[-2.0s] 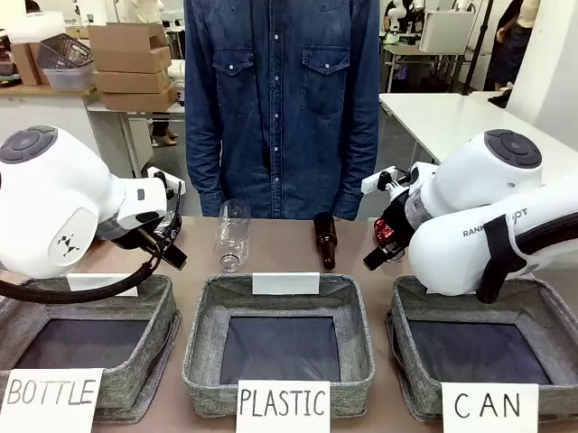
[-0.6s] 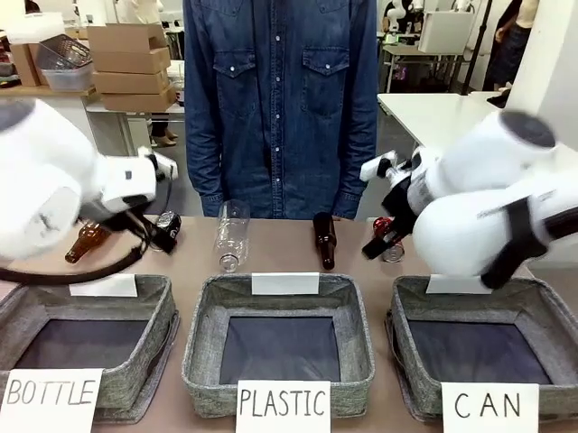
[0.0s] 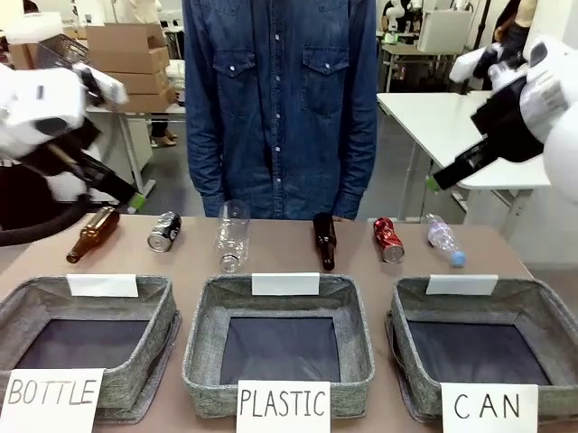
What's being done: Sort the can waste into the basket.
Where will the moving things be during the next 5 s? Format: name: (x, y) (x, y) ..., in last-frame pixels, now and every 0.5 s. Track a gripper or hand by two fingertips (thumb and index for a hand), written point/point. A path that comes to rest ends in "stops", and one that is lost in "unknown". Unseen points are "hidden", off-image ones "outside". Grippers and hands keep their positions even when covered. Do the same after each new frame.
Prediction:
small water bottle with blue cap: (444, 239) (444, 239) (444, 239) (444, 239) (423, 221) (368, 175) (314, 128) (279, 63) (279, 199) (278, 335) (294, 350)
hand on the right: outside outside outside (335, 202)/(330, 209) (357, 160)/(346, 171) (335, 133)/(315, 150) (312, 107)/(284, 129) (298, 63)/(258, 66) (283, 197)/(277, 207) (267, 330)/(296, 348) (284, 300)/(310, 317)
robot's left gripper: (138, 202)/(106, 178) (126, 190)/(118, 183) (49, 122)/(86, 156) (39, 109)/(71, 150) stops
robot's right gripper: (466, 161)/(430, 183) (449, 189)/(427, 192) (494, 171)/(503, 126) (513, 183)/(512, 138) (504, 187)/(501, 143) (529, 190)/(512, 158) outside/(569, 166) (562, 205)/(542, 172) (465, 202)/(430, 186) (462, 205)/(428, 189) (474, 209)/(443, 192)

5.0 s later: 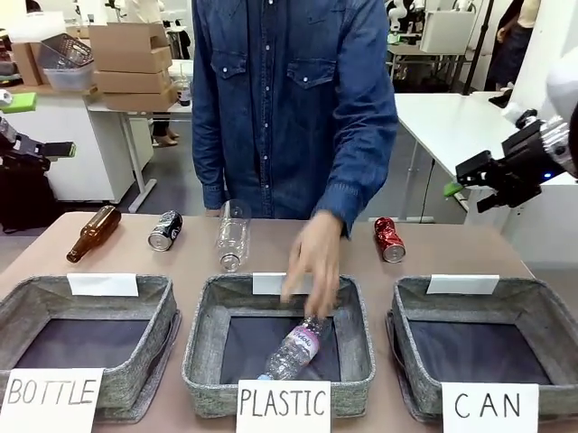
amber glass bottle: (95, 233) (95, 233) (95, 233) (95, 233) (95, 233) (95, 233) (95, 234) (195, 182) (269, 129) (266, 126) (157, 232)
crushed red can: (388, 239) (388, 239) (388, 239) (388, 239) (396, 235) (405, 230) (413, 226) (499, 242) (538, 287) (535, 290) (518, 330)
hand on the left: outside outside outside outside outside outside (115, 234)/(82, 233) (209, 169)/(183, 196) (256, 118)/(294, 132) (251, 117)/(292, 129) (158, 209)/(151, 237)
hand on the right: (284, 300)/(310, 317) (315, 215)/(322, 222) (319, 220)/(325, 227) (319, 220)/(325, 227) (323, 221)/(329, 229) (328, 222)/(333, 230) (332, 223)/(337, 231) outside outside outside outside
robot's right gripper: (474, 209)/(443, 192) (423, 221)/(392, 211) (404, 237)/(371, 235) (402, 240)/(375, 241) (390, 246)/(384, 246) (393, 249)/(384, 250) (407, 234)/(398, 235) (493, 261)/(483, 261) (544, 306)/(536, 311) (549, 292)/(525, 308) (549, 288)/(523, 307)

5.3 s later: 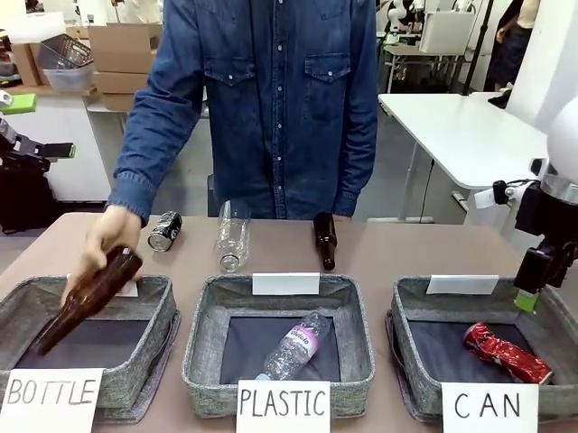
amber glass bottle: (92, 296) (88, 334) (88, 340) stops
large clear plastic bottle: (233, 235) (233, 235) (233, 235) (233, 235) (233, 235) (233, 235) (233, 235) (233, 235) (234, 232) (260, 158) (268, 88)
hand on the left: (102, 264)/(66, 302) (115, 318)/(83, 344) (154, 237)/(124, 251) (210, 205)/(199, 205) (219, 211)/(214, 213) (218, 219)/(213, 226) (219, 211)/(215, 218) (242, 208)/(229, 217) (257, 214)/(231, 225) (245, 136)/(262, 177) (236, 85)/(262, 106)
hand on the right: (334, 223)/(339, 230) (335, 218)/(340, 223) (331, 220)/(336, 226) (317, 219)/(324, 226) (314, 218)/(321, 226) (315, 218)/(321, 226) (321, 220)/(327, 227) (329, 223)/(335, 230) outside outside outside
robot's left gripper: (37, 106)/(73, 148) (37, 106)/(73, 148) (37, 106)/(73, 148) (37, 106)/(73, 148) (37, 106)/(73, 148) (78, 128)/(80, 155) (102, 150)/(83, 167) (123, 166)/(102, 182) (36, 122)/(36, 153) outside (25, 127)/(34, 163)
robot's right gripper: (548, 285)/(520, 304) (534, 231)/(525, 216) (529, 212)/(538, 181) (530, 214)/(534, 186) stops

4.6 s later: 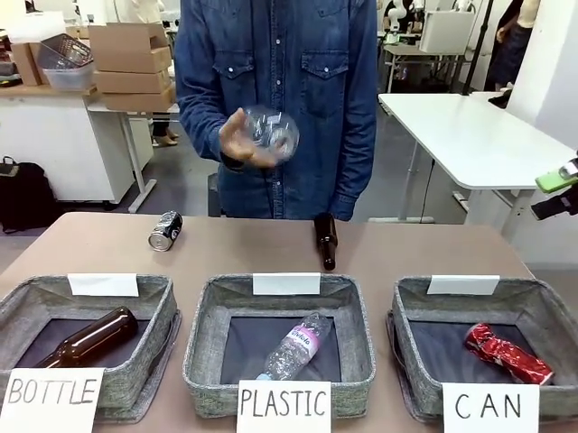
large clear plastic bottle: (268, 134) (268, 77) (272, 176) (258, 285) (253, 336) (255, 342) stops
dark brown glass bottle: (325, 239) (325, 239) (325, 239) (325, 239) (325, 239) (325, 239) (325, 239) (325, 239) (325, 239) (319, 227) (309, 206)
small water bottle with blue cap: (294, 350) (294, 350) (294, 350) (294, 350) (296, 352) (303, 355) stops
hand on the left: (241, 111)/(275, 161) (235, 78)/(259, 92) (249, 131)/(267, 203) (265, 262)/(243, 303) (279, 316)/(239, 343) (273, 240)/(256, 256) (237, 206)/(234, 215) (218, 218)/(213, 227) (219, 219)/(214, 227) (223, 219)/(217, 228) (227, 219)/(221, 228)
hand on the right: outside outside outside (338, 218)/(343, 224) (339, 218)/(344, 223) (336, 221)/(342, 226) (322, 221)/(328, 228) (313, 219)/(319, 226) (315, 219)/(320, 226) (310, 209)/(315, 221) (299, 191)/(304, 211)
robot's left gripper: outside/(10, 169) (31, 128)/(37, 164) (42, 137)/(40, 170) (41, 147)/(38, 178) (40, 149)/(39, 180) (37, 154)/(38, 184) (96, 170)/(84, 195) (166, 211)/(142, 225) (167, 226)/(138, 232) (172, 225)/(143, 230) (171, 232)/(165, 233)

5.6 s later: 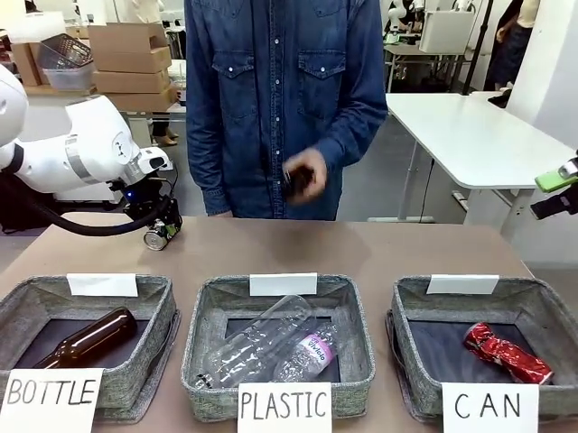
black drink can: (163, 231) hidden hidden hidden hidden hidden hidden (18, 133) (176, 197) (310, 245) (348, 247)
dark brown glass bottle: (296, 181) (270, 158) (243, 135) (216, 112) (165, 135) (48, 308) (53, 338) stops
hand on the left: (231, 219)/(225, 228) (227, 181)/(224, 199) (223, 142)/(223, 169) (218, 104)/(222, 139) (184, 118)/(179, 153) (58, 306)/(13, 311) (85, 312)/(50, 319) (211, 211)/(202, 221) outside outside outside
hand on the right: (285, 170)/(291, 199) (299, 183)/(304, 207) (312, 197)/(318, 214) (326, 210)/(331, 221) (336, 220)/(341, 226) (331, 216)/(337, 221) (329, 216)/(334, 222) (321, 222)/(327, 229) (317, 222)/(323, 228) (315, 220)/(321, 227) outside
robot's left gripper: (172, 235)/(160, 235) (155, 196)/(144, 198) (30, 168)/(36, 173) outside outside outside outside outside (208, 213)/(213, 216) (341, 258)/(336, 248) (361, 254)/(354, 243)
robot's right gripper: (532, 214)/(536, 186) (532, 214)/(536, 186) (532, 214)/(536, 186) (532, 214)/(536, 186) (532, 214)/(536, 186) (532, 214)/(536, 186) (532, 214)/(536, 186) (532, 214)/(536, 186) (532, 214)/(536, 186) outside outside

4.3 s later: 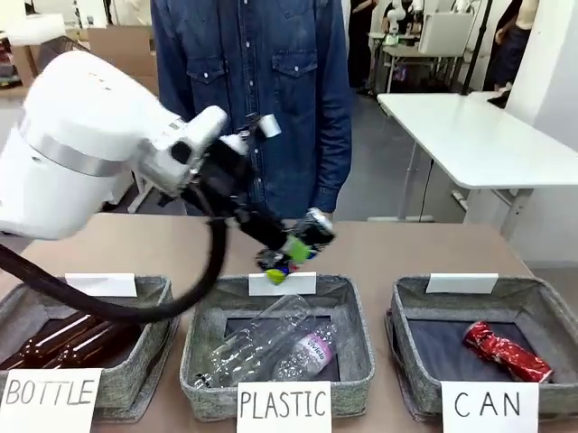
black drink can: (295, 244) (333, 246) (373, 250) (421, 264) (470, 279) (482, 285) (467, 332) (458, 354) stops
robot's left gripper: (297, 254)/(295, 247) (367, 253)/(359, 241) (387, 267)/(381, 251) (463, 304)/(461, 284) (475, 294)/(470, 275) (489, 309)/(481, 275) (491, 306)/(482, 266) (450, 281)/(436, 242) (400, 252)/(380, 220) (400, 252)/(380, 220) (388, 242)/(366, 216)
robot's right gripper: outside outside outside outside outside outside outside outside outside (548, 225)/(539, 203) outside

